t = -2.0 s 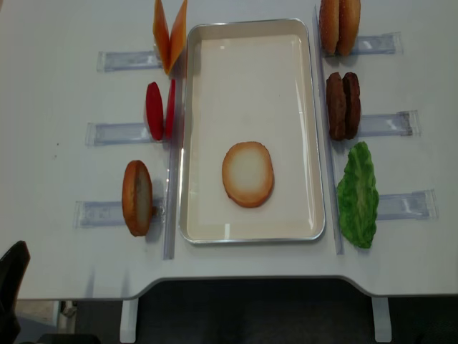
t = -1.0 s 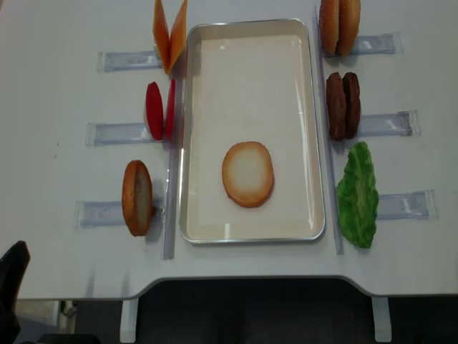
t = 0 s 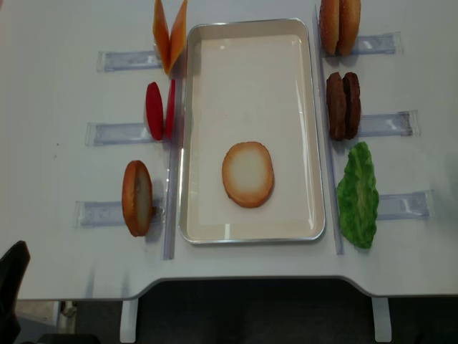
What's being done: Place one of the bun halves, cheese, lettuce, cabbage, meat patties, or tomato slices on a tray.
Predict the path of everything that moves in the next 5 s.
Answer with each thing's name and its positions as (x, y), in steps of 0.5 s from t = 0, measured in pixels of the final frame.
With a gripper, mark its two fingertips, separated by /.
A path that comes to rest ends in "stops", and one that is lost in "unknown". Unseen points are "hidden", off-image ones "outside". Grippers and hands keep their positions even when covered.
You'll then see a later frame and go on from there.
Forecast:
right gripper: outside outside (409, 142)/(438, 157) (352, 153)/(380, 173) (327, 156)/(355, 174) (325, 157)/(354, 175) (325, 169)/(354, 186) (322, 165)/(352, 182) (324, 174)/(356, 190) (324, 177)/(361, 191) (324, 181)/(363, 193)

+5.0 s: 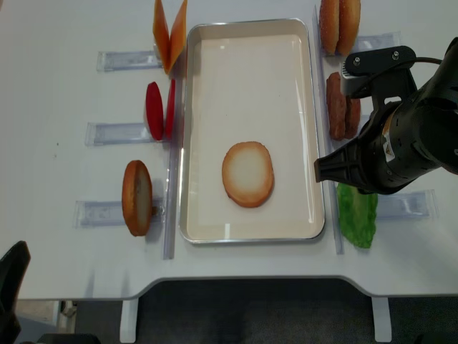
green lettuce leaf: (356, 186) (353, 181) (327, 160) (269, 148) (235, 159) (227, 156) (228, 161) (235, 165) (238, 166) (240, 167) (247, 169)
right gripper: (324, 181)/(363, 193) (323, 173)/(362, 185) (303, 136)/(338, 151) (257, 110)/(276, 130) (225, 121)/(241, 144) (217, 118)/(232, 143) (219, 124)/(235, 148) (226, 133)/(245, 150) (229, 135)/(249, 150) (230, 135)/(246, 151) (235, 137)/(247, 153)

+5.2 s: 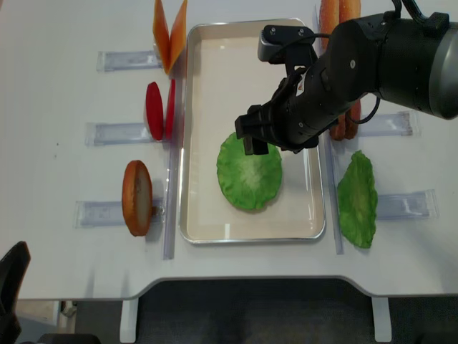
right gripper: (238, 138)/(248, 154) (245, 144)/(257, 164) (255, 107)/(272, 126) (271, 72)/(292, 91) (298, 27)/(320, 44) (343, 0)/(366, 16) outside outside outside outside outside

